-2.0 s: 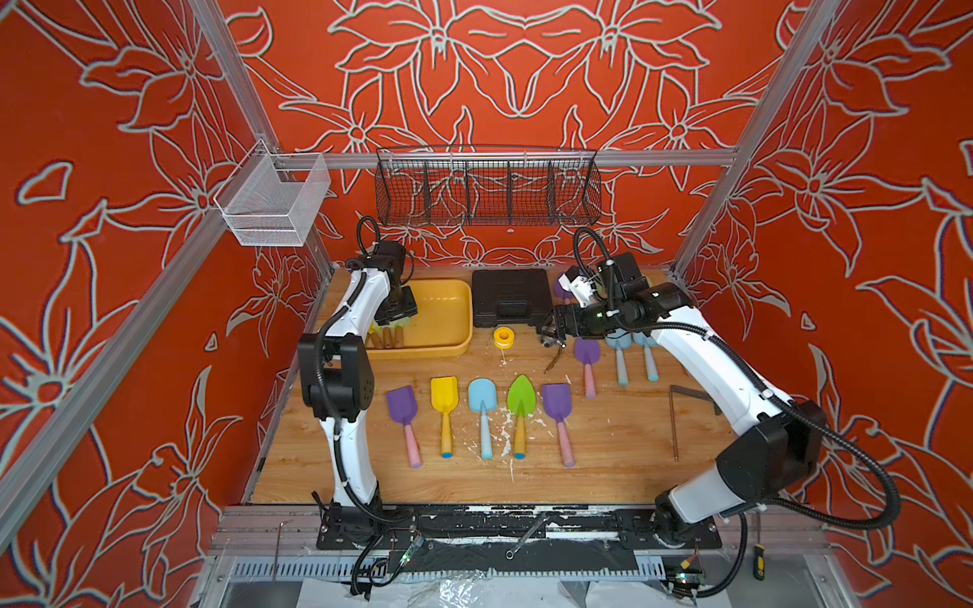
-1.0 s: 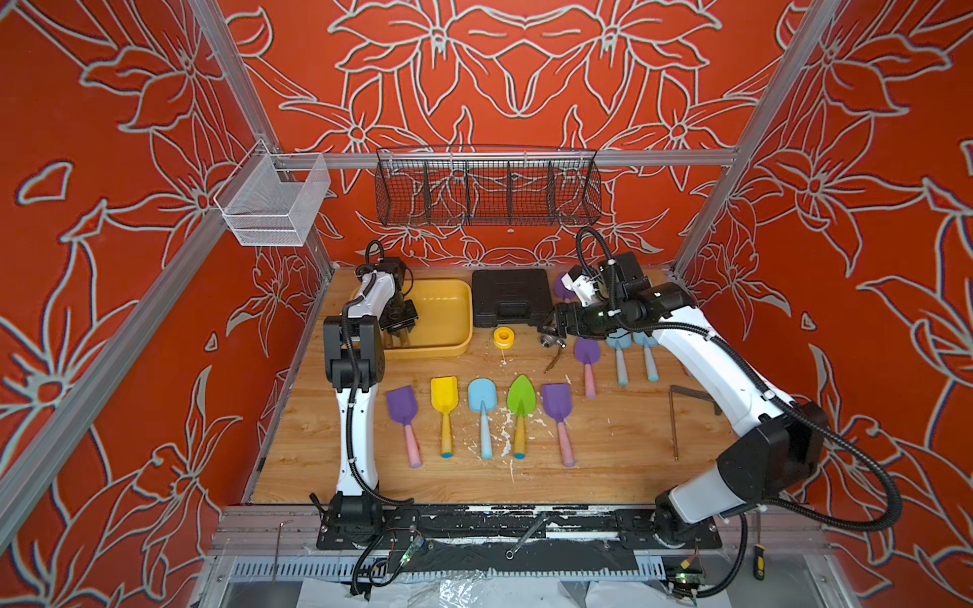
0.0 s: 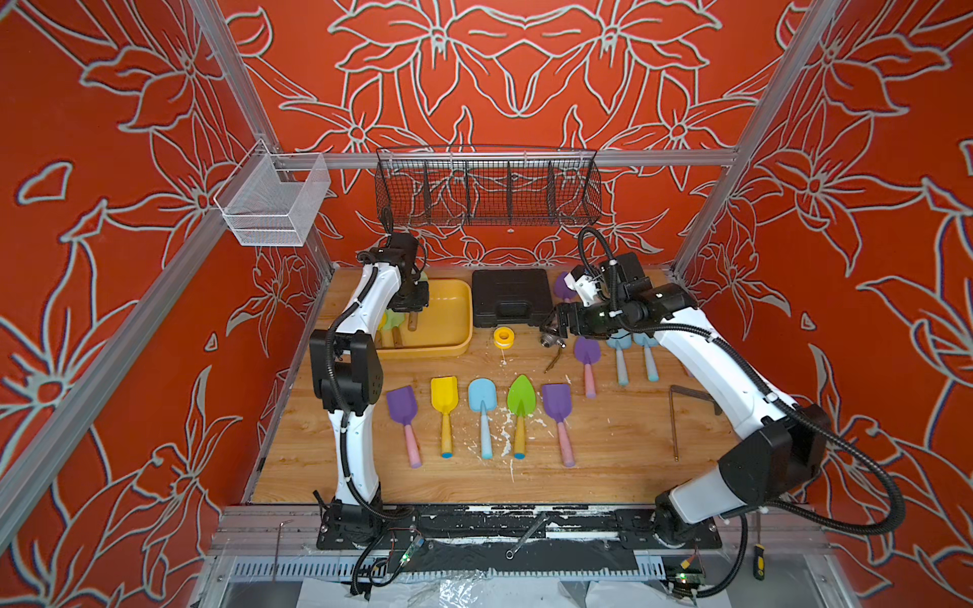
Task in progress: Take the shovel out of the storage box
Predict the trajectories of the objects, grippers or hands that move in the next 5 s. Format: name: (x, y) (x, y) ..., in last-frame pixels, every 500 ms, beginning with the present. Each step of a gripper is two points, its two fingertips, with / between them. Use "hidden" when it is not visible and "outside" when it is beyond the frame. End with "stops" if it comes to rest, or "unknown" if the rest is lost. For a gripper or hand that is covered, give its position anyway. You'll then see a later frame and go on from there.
light green shovel with wooden handle: (412, 306) (383, 335) (369, 364) (365, 393) (363, 415) stops
left gripper: (407, 312)/(418, 312) (377, 345)/(388, 345) (362, 377)/(372, 377) (356, 407)/(367, 408) (353, 429)/(364, 431) (354, 434)/(365, 436) (352, 434)/(369, 435) (347, 421)/(371, 423) (350, 351)/(374, 351) (377, 315)/(399, 312) (388, 329)/(408, 326)
right gripper: (540, 315)/(541, 333) (545, 315)/(547, 333) (549, 313)/(550, 331) (551, 311)/(552, 328) (553, 312)/(555, 328) stops

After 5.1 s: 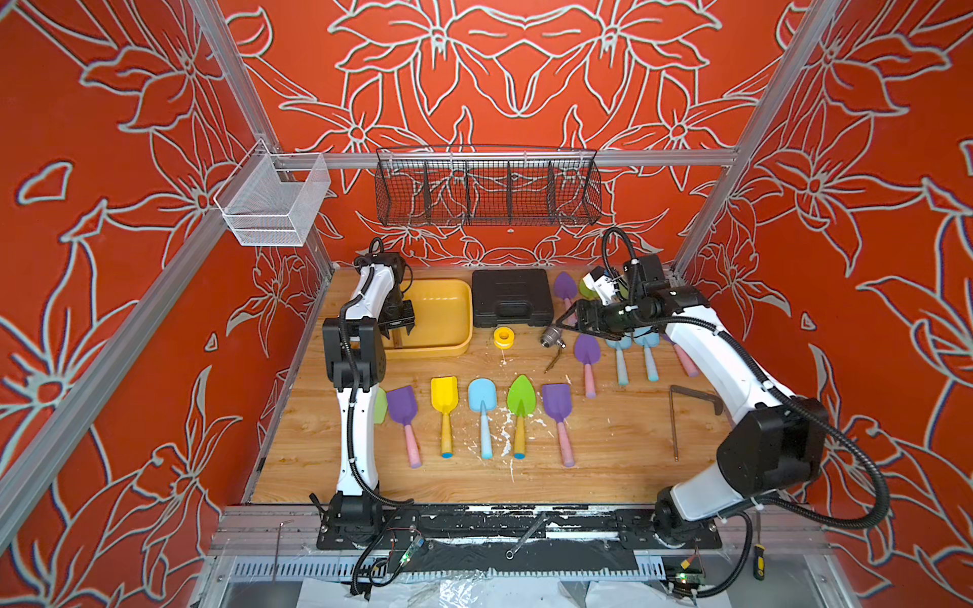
light green shovel with wooden handle: (395, 322) (395, 322) (399, 307) (427, 297) (480, 315) (500, 323) (508, 325) (530, 326) (541, 330) stops
left gripper: (389, 333)/(409, 330) (394, 340)/(404, 339) (396, 320)/(407, 319) (424, 313)/(434, 313) (475, 336)/(486, 337) (492, 346)/(503, 347) (501, 345)/(511, 347) (514, 349)/(528, 342) (514, 347)/(531, 334) (528, 331)/(536, 323) (529, 323)/(537, 316)
right gripper: (559, 313)/(561, 328) (559, 313)/(561, 328) (559, 311)/(561, 327) (556, 304)/(557, 319) (546, 295)/(547, 311) (528, 300)/(531, 317) (526, 300)/(529, 315) (538, 304)/(539, 313) (543, 314)/(543, 320) (541, 326)/(541, 333) (542, 333)/(546, 344)

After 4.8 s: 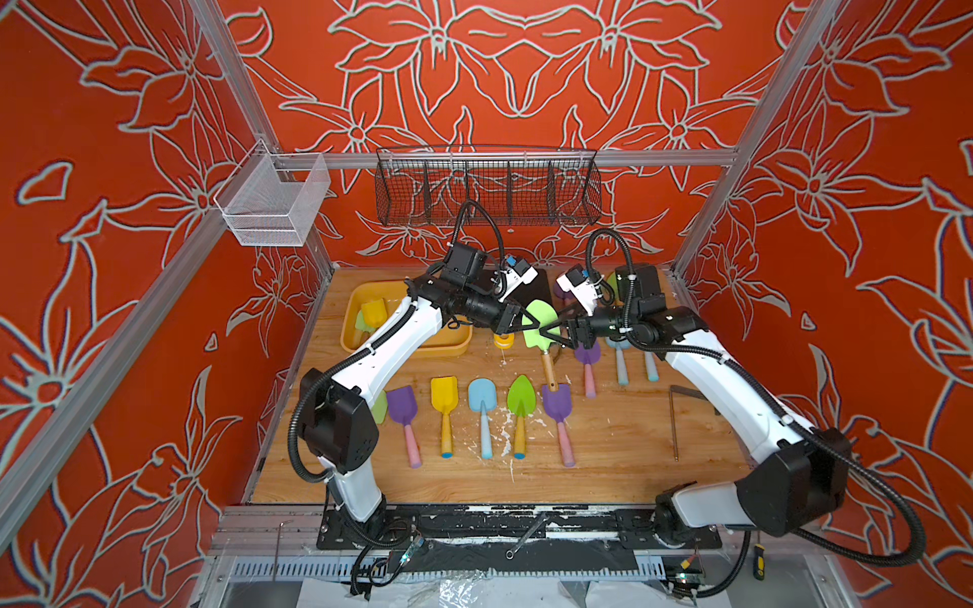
light green shovel with wooden handle: (543, 340) (543, 327) (563, 350) (583, 373) (604, 397) (606, 420) (607, 438) (601, 437) stops
left gripper: (531, 328)/(538, 321) (528, 316)/(535, 310) (518, 302)/(527, 291) (509, 288)/(519, 273) (500, 274)/(511, 254) (499, 273)/(509, 251) (498, 273)/(507, 250) (493, 275)/(502, 253) (488, 278)/(497, 257) (480, 278)/(491, 257) (397, 292)/(414, 281)
right gripper: (541, 327)/(541, 334) (544, 344)/(553, 359) (562, 368)/(571, 381) (580, 392)/(589, 403) (598, 416)/(607, 426) (603, 440)/(613, 445) (605, 458)/(616, 460) (599, 456)/(610, 457) (593, 453)/(604, 454) (588, 450)/(607, 454) (581, 395)/(590, 412)

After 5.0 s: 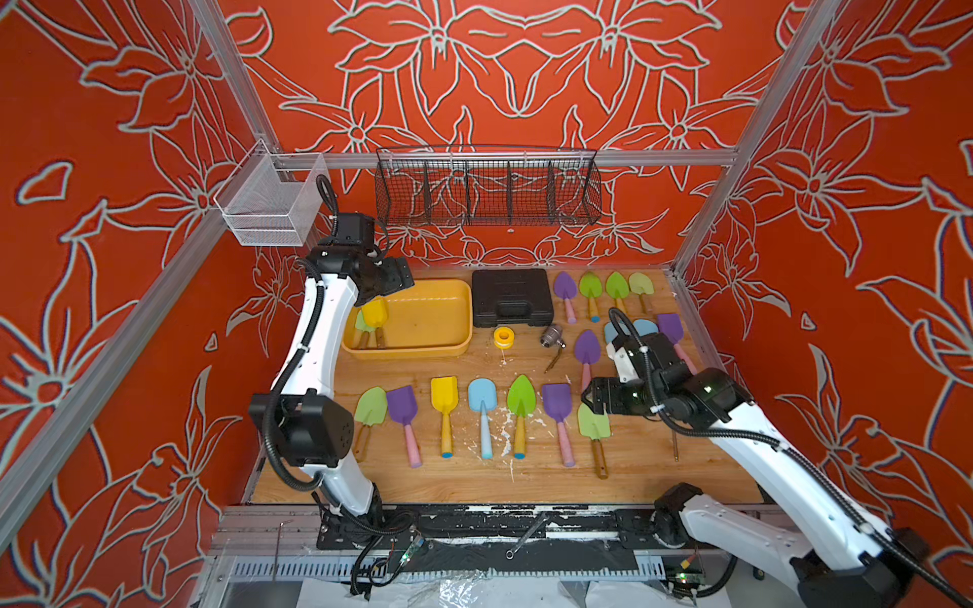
yellow shovel with wooden handle: (375, 321) (375, 321) (375, 321) (376, 321) (378, 307) (407, 289) (462, 295) (481, 297) (490, 298) (496, 299) (499, 300)
left gripper: (397, 292)/(414, 281) (372, 321)/(393, 315) (372, 327)/(391, 321) (375, 333)/(389, 328) (378, 324)/(388, 321) (408, 310)/(418, 306) (463, 318)/(471, 312) (482, 321)/(489, 315) (491, 323)/(499, 316) (496, 324)/(506, 313) (488, 302)/(502, 287)
right gripper: (581, 395)/(590, 412) (565, 372)/(573, 390) (562, 370)/(571, 388) (558, 358)/(566, 376) (551, 345)/(558, 364) (528, 330)/(536, 349) (497, 318)/(505, 336) (486, 323)/(496, 338) (488, 328)/(498, 340) (493, 329)/(502, 340) (501, 328)/(508, 336)

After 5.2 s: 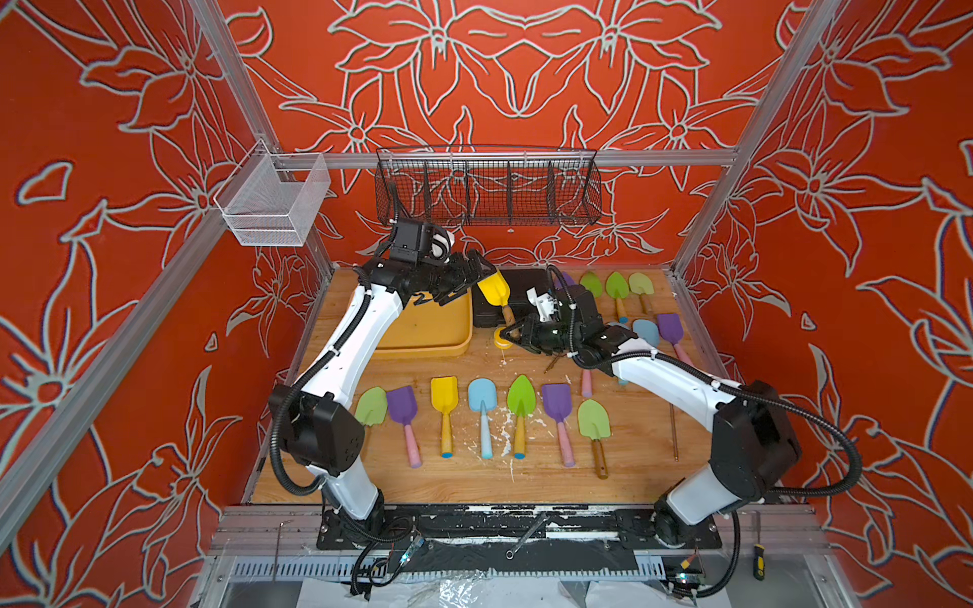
yellow shovel with wooden handle: (499, 299) (500, 295) (500, 289) (500, 286) (498, 288) (512, 308) (531, 332) (565, 362) (613, 403) (624, 423) (626, 423)
left gripper: (482, 284)/(496, 269) (481, 290)/(492, 273) (482, 286)/(490, 274) (482, 282)/(490, 275) (479, 282)/(485, 276) (483, 287)/(491, 279) (484, 283)/(493, 270) (479, 273)/(490, 255) (474, 265)/(486, 244) (469, 272)/(481, 252) (464, 277)/(476, 256)
right gripper: (506, 327)/(512, 333) (505, 323)/(510, 330) (505, 318)/(506, 328) (504, 316)/(504, 329) (509, 311)/(511, 325) (518, 323)/(522, 330) (537, 349)/(544, 351) (569, 385)/(578, 382) (613, 426)/(624, 425) (624, 444)/(635, 443) (626, 445)/(637, 444)

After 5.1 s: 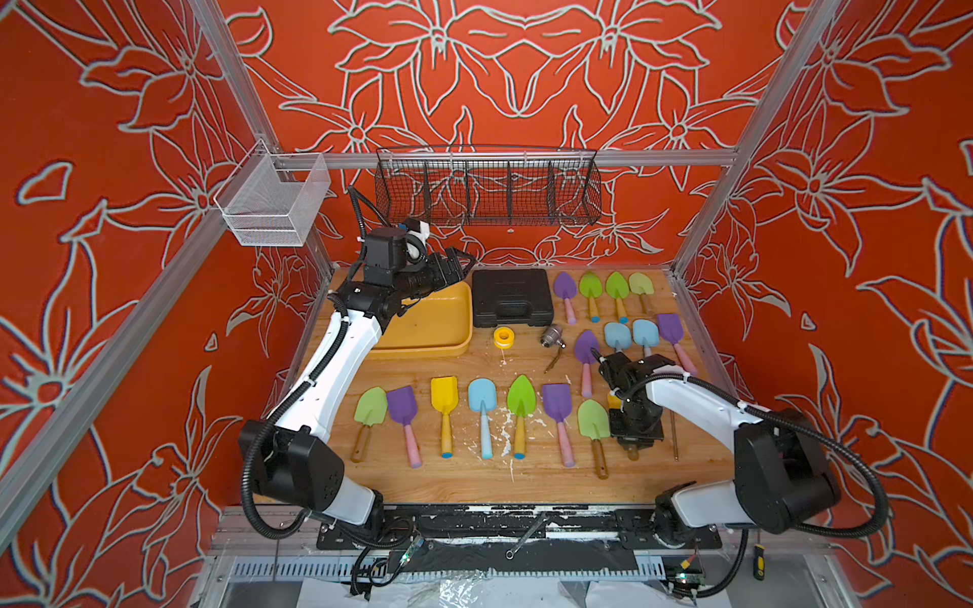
light green shovel with wooden handle: hidden hidden hidden (365, 327) (365, 327) (365, 327) (365, 327) (363, 329) (350, 347) (333, 382) (335, 395)
left gripper: (462, 278)/(474, 257) (450, 283)/(464, 263) (421, 296)/(436, 283) (387, 314)/(407, 311) (367, 322)/(386, 320) (362, 333)/(379, 331) (362, 337)/(373, 335) (357, 341)/(368, 340) (342, 362)/(353, 362) (325, 399)/(336, 399) (327, 410)/(338, 412)
right gripper: (626, 445)/(637, 444) (622, 447)/(643, 447) (604, 415)/(620, 420) (580, 371)/(587, 384) (569, 350)/(577, 368) (567, 344)/(573, 364) (565, 338)/(571, 358) (565, 334)/(571, 353) (567, 327)/(574, 345) (570, 320)/(578, 337) (569, 319)/(576, 337)

